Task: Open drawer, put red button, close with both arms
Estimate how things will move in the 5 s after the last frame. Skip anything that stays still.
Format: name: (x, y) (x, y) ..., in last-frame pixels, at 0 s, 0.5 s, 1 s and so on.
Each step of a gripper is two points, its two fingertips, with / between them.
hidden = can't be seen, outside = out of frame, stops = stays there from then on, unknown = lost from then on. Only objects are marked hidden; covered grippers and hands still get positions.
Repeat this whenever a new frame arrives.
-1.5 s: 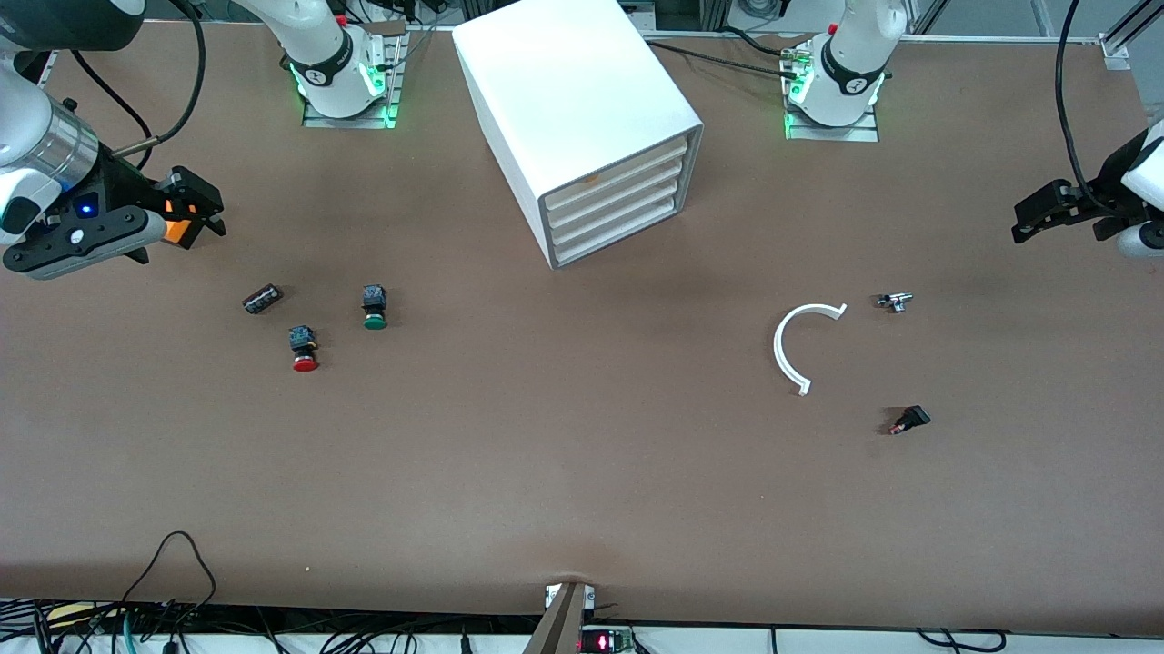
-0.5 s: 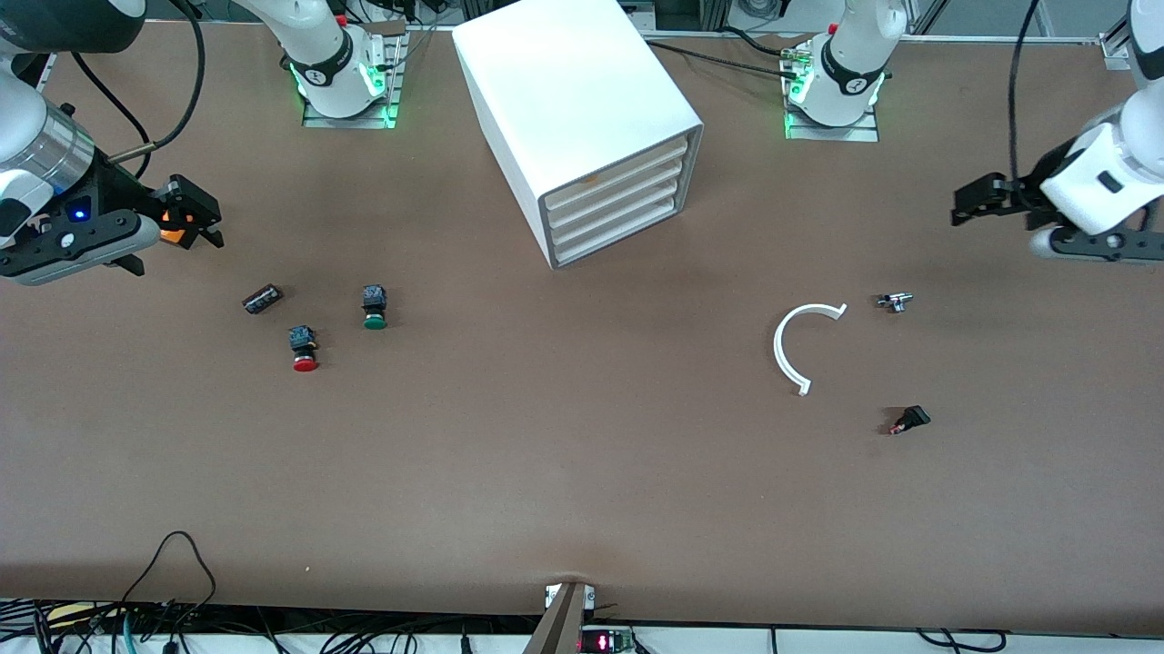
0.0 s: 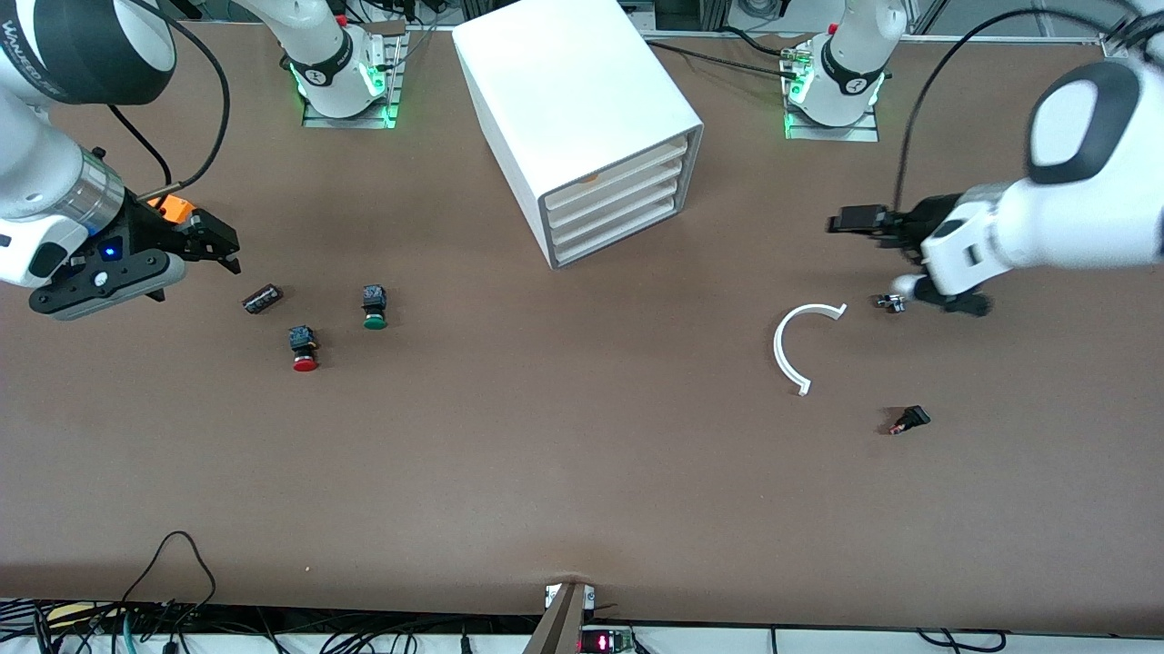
white cabinet drawer: (593, 143) (593, 143) (593, 143) (593, 143) (593, 143) (593, 143) (596, 153) (608, 180) (621, 205) (634, 223) (637, 227)
robot's left gripper: (827, 226)/(874, 240) (727, 222)/(758, 244) (676, 219)/(685, 241) (630, 201)/(635, 220) (611, 185)/(615, 200) (596, 184)/(596, 186) (599, 190)/(600, 192) (613, 220)/(614, 222) (628, 241)/(628, 243) (641, 270)/(645, 274) (684, 289)/(695, 285)
robot's right gripper: (163, 294)/(232, 269) (164, 295)/(233, 271) (167, 289)/(235, 265) (164, 292)/(232, 268) (166, 292)/(232, 265) (180, 279)/(241, 252) (201, 303)/(257, 280) (231, 344)/(282, 325) (264, 349)/(309, 336) (284, 341)/(316, 332) (292, 341)/(312, 336)

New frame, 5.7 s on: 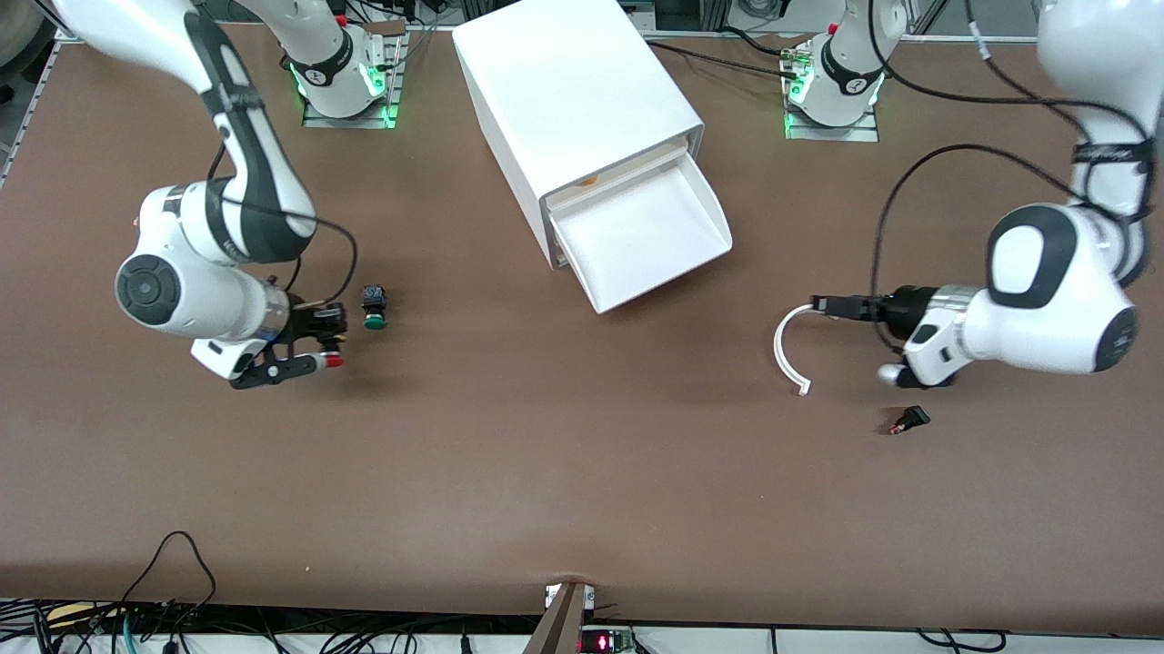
red push button: (331, 345) (472, 293) (612, 264) (634, 248) (635, 245) (635, 245) (635, 245) (629, 236) (612, 206) (602, 187) hidden
white cabinet drawer: (637, 227) (637, 227) (637, 227) (637, 227) (637, 227) (637, 227) (637, 227) (630, 217) (612, 185) (600, 160) (595, 149)
robot's left gripper: (809, 303)/(847, 305) (924, 316)/(981, 332) (952, 340)/(1017, 355) (938, 337)/(1000, 351) (932, 332)/(994, 347) (893, 341)/(953, 342) (742, 322)/(793, 310) (665, 280)/(712, 264) (628, 254)/(674, 237) (607, 221)/(652, 204) (605, 218)/(649, 201)
robot's right gripper: (317, 332)/(339, 327) (458, 289)/(482, 289) (604, 250)/(628, 254) (629, 227)/(651, 232) (597, 249)/(639, 261) (457, 285)/(519, 289) (270, 289)/(338, 275) (139, 236)/(206, 212) (120, 237)/(187, 211) stops

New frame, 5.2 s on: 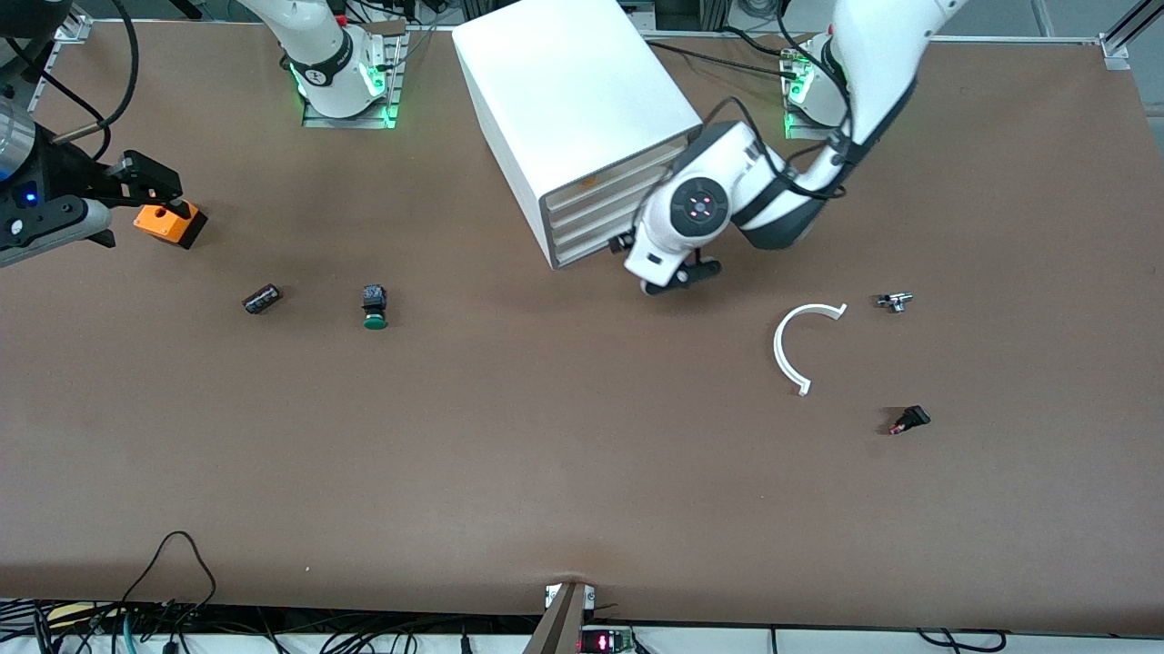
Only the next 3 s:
robot's left gripper: (625, 245)/(672, 231) (690, 303)/(741, 294) (800, 336)/(856, 334) (907, 313)/(970, 314) (975, 265)/(1044, 263) (1001, 238)/(1074, 235) (1012, 220)/(1086, 217)

